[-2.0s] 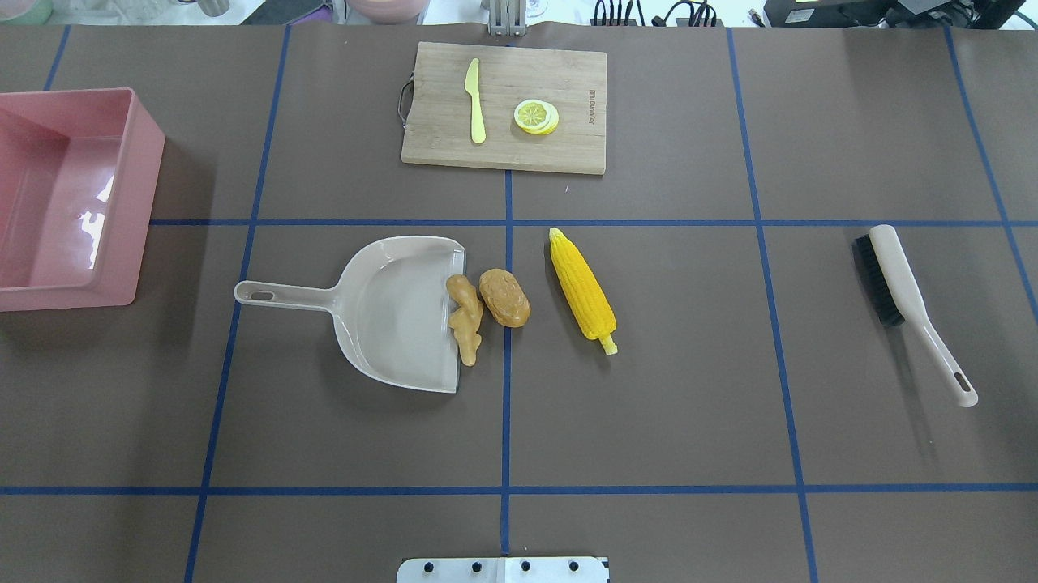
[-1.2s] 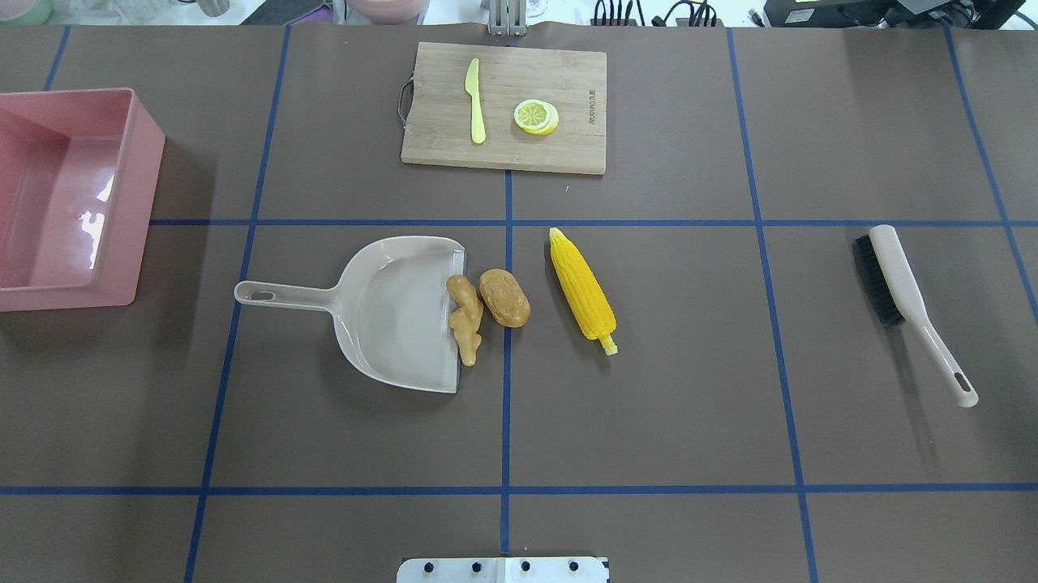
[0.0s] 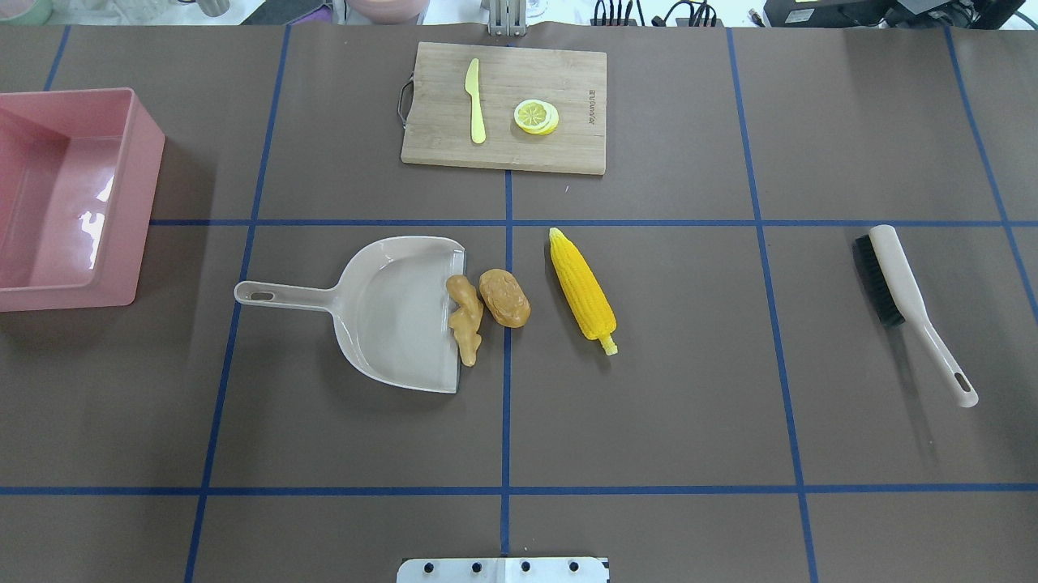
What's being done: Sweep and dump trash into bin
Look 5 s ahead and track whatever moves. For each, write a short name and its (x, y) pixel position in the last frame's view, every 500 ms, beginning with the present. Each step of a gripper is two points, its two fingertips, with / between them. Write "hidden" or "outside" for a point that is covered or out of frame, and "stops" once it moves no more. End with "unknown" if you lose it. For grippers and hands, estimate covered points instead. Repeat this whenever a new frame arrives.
white hand brush with black bristles: (908, 303) (908, 303) (908, 303) (908, 303) (908, 303) (908, 303) (908, 303) (910, 296) (901, 256) (825, 226) (745, 235)
robot's left gripper: outside outside/(25, 270) (121, 254)/(150, 306) (207, 270)/(223, 330) (241, 252)/(237, 319) (259, 251)/(255, 314) (272, 261)/(270, 321) (283, 276)/(279, 334) (292, 284)/(286, 341) stops
robot's right gripper: outside outside (976, 249)/(1036, 254) (927, 317)/(983, 316) (913, 352)/(970, 346) (907, 356)/(964, 349) (897, 360)/(949, 353) (911, 362)/(926, 360) (900, 321)/(917, 321) (808, 272)/(825, 269) (746, 296)/(762, 290)

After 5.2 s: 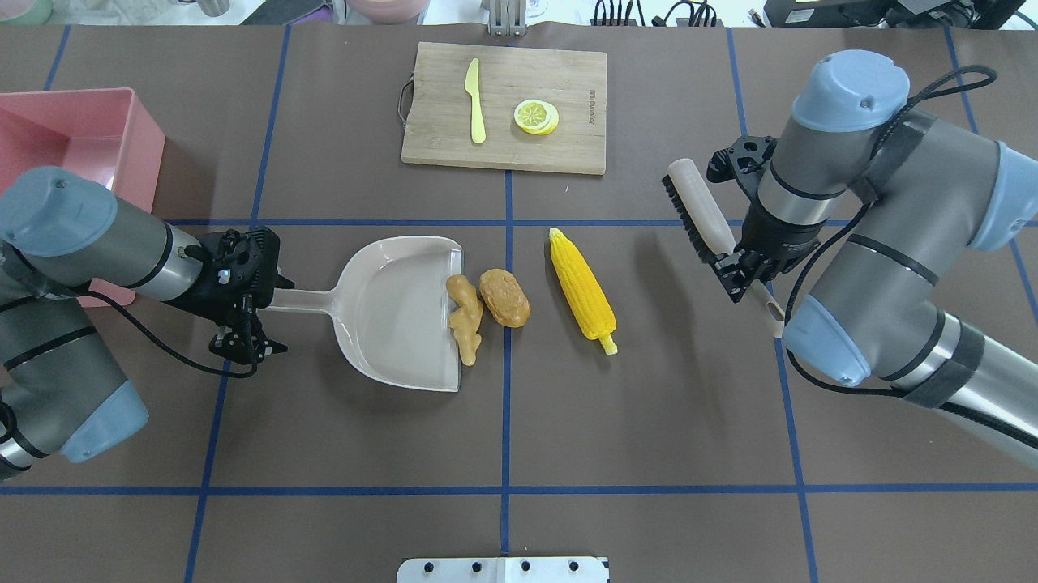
white hand brush with black bristles: (719, 238) (670, 274) (636, 297) (608, 314) (570, 305) (534, 297) (508, 315) (481, 334) (458, 342) (438, 335) (437, 325)
yellow corn cob: (582, 290) (582, 290) (576, 291) (566, 293) (535, 297) (506, 299) (479, 304) (451, 309) (428, 312) (411, 310) (408, 309)
brown potato: (504, 298) (504, 298) (504, 298) (504, 298) (498, 298) (472, 299) (445, 298) (417, 296) (396, 291) (384, 282) (378, 277)
tan ginger root: (465, 319) (465, 319) (465, 319) (465, 319) (462, 320) (444, 325) (423, 334) (402, 344) (385, 347) (373, 340) (369, 337)
robot's right gripper: (729, 301)/(745, 295) (677, 332)/(693, 327) (644, 369)/(660, 364) (612, 374)/(628, 370) (569, 361)/(586, 358) (532, 351)/(549, 350) (504, 373)/(521, 373) (470, 396)/(487, 397) (436, 406)/(454, 407) (406, 395)/(424, 398) (412, 384)/(430, 386)

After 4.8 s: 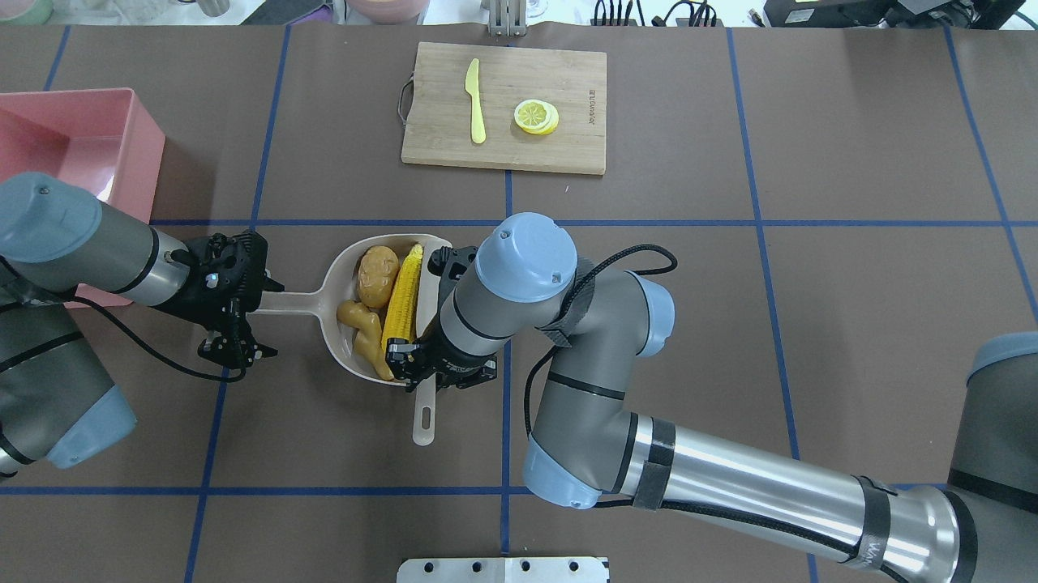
beige dustpan: (368, 309) (367, 309) (367, 309) (367, 310) (368, 310) (369, 310) (369, 303) (349, 279) (265, 248) (133, 213) (10, 193)
white hand brush with black bristles: (428, 332) (449, 319) (499, 295) (606, 255) (774, 235) (908, 237) (965, 263) (994, 281) (1001, 296) (1009, 309) (1007, 308)
yellow corn cob: (402, 309) (412, 309) (414, 309) (414, 309) (415, 309) (415, 308) (414, 300) (397, 274) (313, 241) (182, 201) (39, 176)
brown potato: (378, 277) (378, 277) (378, 277) (378, 277) (378, 279) (378, 279) (375, 271) (355, 245) (268, 215) (131, 187) (2, 172)
tan ginger root: (367, 337) (369, 337) (368, 337) (369, 337) (370, 339) (371, 339) (370, 332) (355, 309) (277, 284) (149, 255) (23, 232)
robot's left gripper: (279, 293)/(272, 352) (278, 291)/(271, 349) (278, 290)/(271, 347) (278, 293)/(273, 344) (280, 303)/(278, 335) (283, 307)/(281, 327) (282, 303)/(281, 323) (259, 281)/(259, 303) (168, 261)/(171, 283) (19, 253)/(26, 275) outside
robot's right gripper: (405, 390)/(424, 393) (425, 380)/(443, 383) (466, 355)/(484, 358) (583, 311)/(602, 312) (766, 290)/(785, 290) (901, 303)/(919, 303) (957, 327)/(975, 327) (993, 342)/(1011, 343) (1005, 356)/(1021, 356) (1017, 370)/(1033, 369) (1012, 366)/(1028, 365)

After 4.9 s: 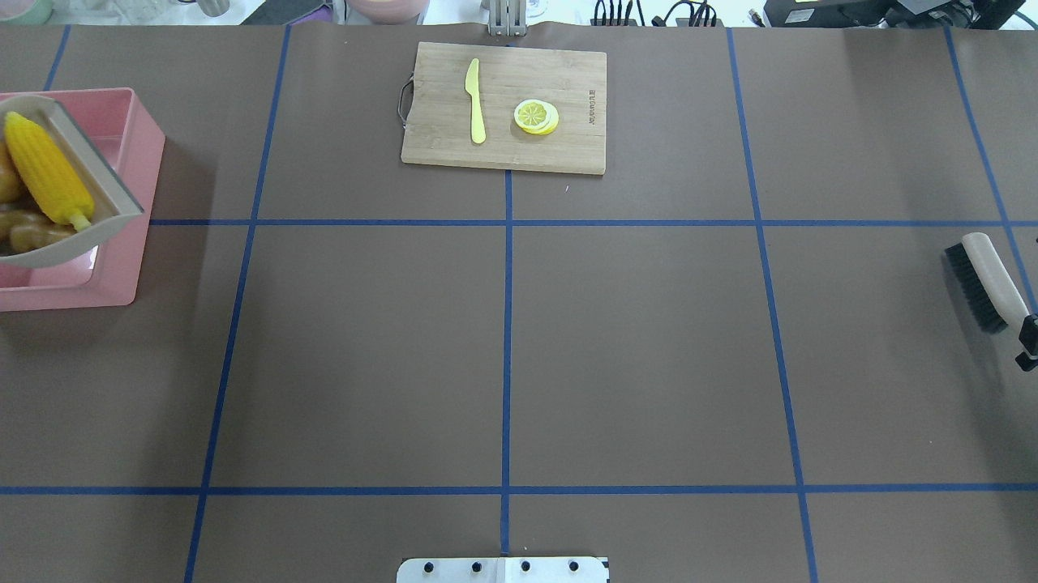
beige dustpan: (13, 189) (1, 206) (0, 213) (0, 219) (0, 218) (6, 169) (66, 160) (248, 297) (330, 313) (366, 324) (368, 328)
white hand brush with black bristles: (1009, 309) (1000, 302) (992, 305) (984, 309) stops
yellow corn cob: (49, 170) (4, 197) (27, 179) (56, 157) (78, 149) (80, 147) hidden (80, 147) stops
brown potato: (2, 172) hidden hidden hidden (39, 198) (24, 214) hidden (24, 212) hidden hidden hidden
tan ginger root: (23, 232) hidden hidden hidden (89, 246) stops
robot's left gripper: outside outside outside outside outside outside outside (154, 280)/(149, 305) (258, 300)/(253, 322) (283, 301)/(278, 322) (286, 304)/(280, 333)
robot's right gripper: (1014, 368)/(1030, 367) (1005, 359)/(1021, 358) (997, 356)/(1026, 354) (992, 351)/(1031, 348) (991, 321)/outside (1034, 247)/outside outside outside outside outside outside

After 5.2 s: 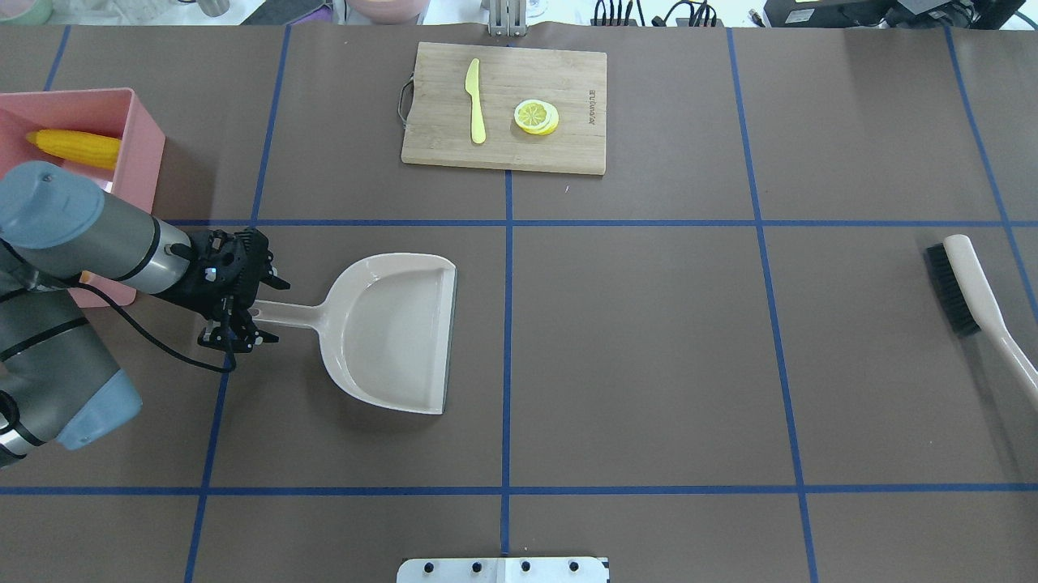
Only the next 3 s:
robot's left gripper: (284, 292)/(275, 336) (207, 243)/(200, 307) outside outside outside outside outside

